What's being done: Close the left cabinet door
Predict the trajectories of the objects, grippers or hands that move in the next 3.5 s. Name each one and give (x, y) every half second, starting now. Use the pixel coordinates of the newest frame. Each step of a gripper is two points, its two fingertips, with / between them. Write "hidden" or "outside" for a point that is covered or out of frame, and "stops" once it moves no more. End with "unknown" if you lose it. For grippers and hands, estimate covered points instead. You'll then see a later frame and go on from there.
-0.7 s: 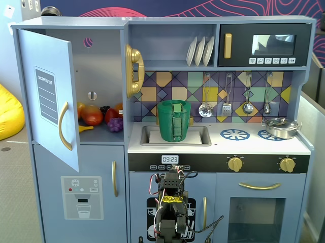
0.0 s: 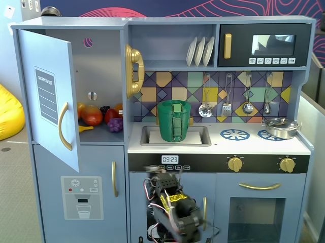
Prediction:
blue cabinet door with shopping list: (49, 96) (49, 96) (50, 96) (55, 95) (62, 92) (69, 88) (73, 86) (73, 86)
black robot gripper: (154, 195)/(154, 202) (101, 184)/(101, 191) (49, 173)/(47, 181) (41, 158)/(39, 165) (72, 150)/(70, 157) (116, 159)/(116, 166) (150, 172)/(150, 179) (168, 191)/(168, 198)

